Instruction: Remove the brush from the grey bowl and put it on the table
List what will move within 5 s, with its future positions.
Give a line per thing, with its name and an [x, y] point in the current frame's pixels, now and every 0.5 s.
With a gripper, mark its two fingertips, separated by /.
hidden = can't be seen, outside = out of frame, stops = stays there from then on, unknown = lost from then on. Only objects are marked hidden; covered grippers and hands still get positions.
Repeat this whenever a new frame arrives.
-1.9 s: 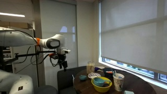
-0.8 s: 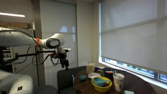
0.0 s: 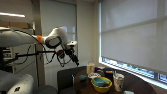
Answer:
gripper: [78, 65]/[75, 62] [78, 65]/[75, 62] [88, 67]/[84, 63] [98, 62]/[93, 59] [106, 60]/[101, 57] [109, 60]/[104, 57] [109, 60]/[104, 57] [109, 66]/[105, 63] [110, 71]/[106, 67] [113, 71]/[109, 67] [113, 71]/[110, 67]

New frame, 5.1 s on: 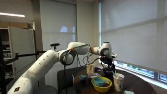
green and white scrub brush: [109, 73] [109, 73] [109, 73] [109, 73] [110, 72] [110, 72] [110, 72] [110, 72] [110, 72] [111, 72] [112, 70]
gripper: [113, 71]/[109, 68] [112, 73]/[109, 70] [111, 75]/[109, 72] [110, 74]/[109, 73] [111, 71]/[111, 70] [111, 70]/[109, 68] [113, 72]/[109, 68] [113, 74]/[110, 70] [113, 74]/[112, 72] [112, 73]/[112, 73] [113, 69]/[112, 69]

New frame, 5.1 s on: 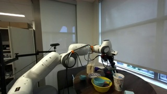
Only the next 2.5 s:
green and white scrub brush: [112, 69] [120, 64] [133, 69] [141, 82] [142, 91] [142, 92]
gripper: [113, 67]/[113, 67] [121, 63]/[121, 63] [134, 69]/[134, 68] [143, 81]/[144, 80] [141, 90]/[143, 88] [142, 76]/[145, 70]

